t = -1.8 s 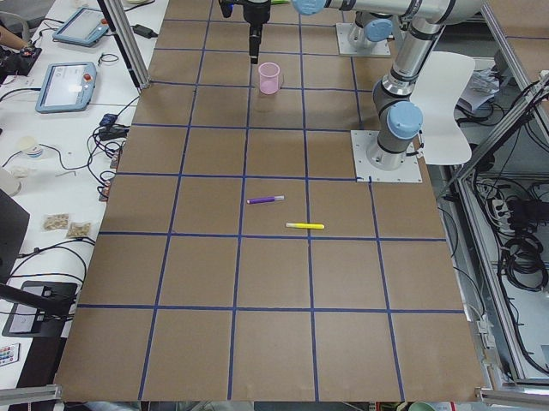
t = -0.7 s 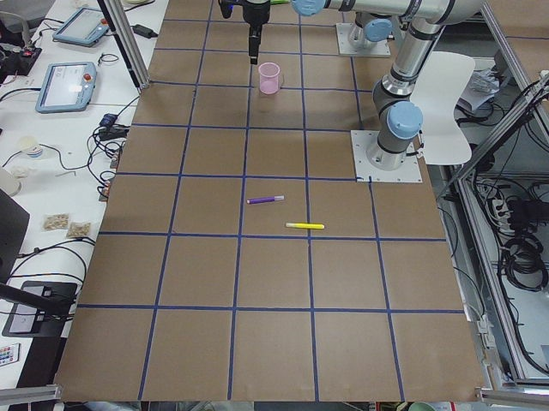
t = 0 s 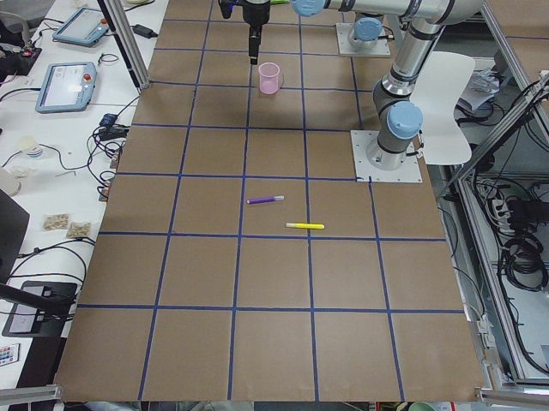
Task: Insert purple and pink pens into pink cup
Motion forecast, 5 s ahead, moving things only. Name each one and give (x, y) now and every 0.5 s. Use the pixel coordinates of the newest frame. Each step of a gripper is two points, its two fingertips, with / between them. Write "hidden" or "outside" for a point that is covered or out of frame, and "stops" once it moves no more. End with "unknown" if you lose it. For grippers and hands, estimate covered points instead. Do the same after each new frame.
pink pen: hidden hidden hidden hidden (260, 15) (260, 15) (260, 15) (257, 11) (251, 4) (245, 13) (242, 26)
robot's left gripper: (254, 65)/(257, 47) (258, 72)/(259, 54) (258, 80)/(259, 62) (263, 112)/(260, 92) (263, 158)/(257, 137) (258, 190)/(253, 170) (260, 202)/(256, 182) (261, 208)/(259, 188) (262, 209)/(259, 190) (263, 209)/(260, 193) (263, 206)/(261, 197)
robot's right gripper: outside outside outside outside (248, 12)/(260, 6) (251, 17)/(262, 11) (254, 16)/(258, 14) (252, 11)/(254, 10) (244, 1)/(246, 0) (235, 8)/(237, 7) (233, 22)/(235, 20)

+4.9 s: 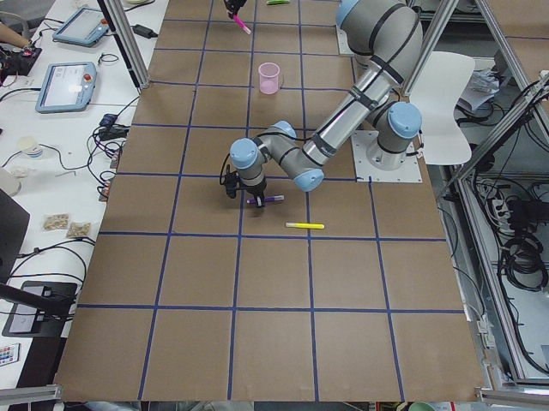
purple pen: (265, 199) (262, 198) (260, 196) (258, 195) (257, 194) (255, 192) (247, 182) (239, 160) (236, 128) (236, 92) (241, 74)
pink pen: (241, 24) (249, 37) (256, 51) (259, 56) (260, 61) (262, 65) (267, 73) hidden hidden (269, 75) (269, 75)
robot's left gripper: (263, 207)/(261, 196) (263, 203)/(262, 199) (258, 201)/(257, 197) (253, 196)/(252, 192) (253, 196)/(252, 192) (253, 196)/(252, 192) (245, 189)/(244, 185) (236, 165)/(235, 162) (227, 130)/(226, 126) (230, 91)/(230, 88) (239, 69)/(239, 66)
robot's right gripper: (232, 19)/(234, 18) (241, 35)/(244, 34) (247, 44)/(249, 42) (249, 54)/(251, 52) (252, 59)/(254, 57) (255, 60)/(257, 58) (251, 62)/(262, 50) (244, 36)/(255, 25) (253, 7)/outside outside outside

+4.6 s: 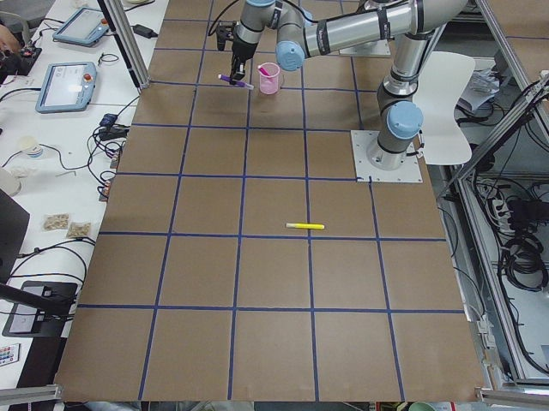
purple pen: (236, 82) (243, 71) (251, 60) (258, 50) (257, 57) (258, 60) (258, 63) (258, 66) (261, 69) (264, 72) (267, 75)
robot's left gripper: (233, 84)/(232, 81) (241, 64)/(241, 61) (251, 47)/(251, 44) (255, 51)/(255, 48) (254, 57)/(254, 54) (252, 63)/(252, 60) (252, 64)/(252, 61) (253, 66)/(253, 63) (254, 69)/(254, 61) (254, 70)/(254, 54) (243, 61)/(242, 44)

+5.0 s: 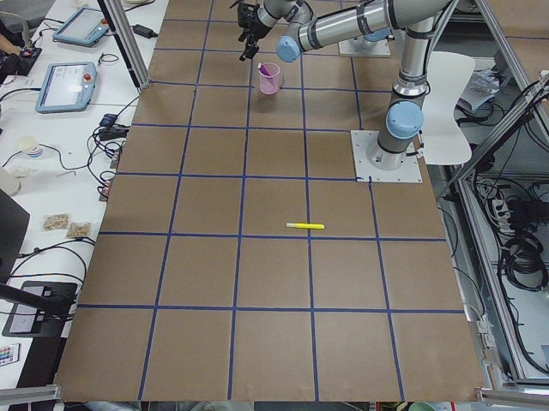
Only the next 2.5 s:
robot's left gripper: (242, 61)/(241, 43) (230, 62)/(229, 45) (240, 67)/(238, 49) (246, 61)/(244, 44) (255, 59)/(255, 42) (252, 59)/(252, 42)

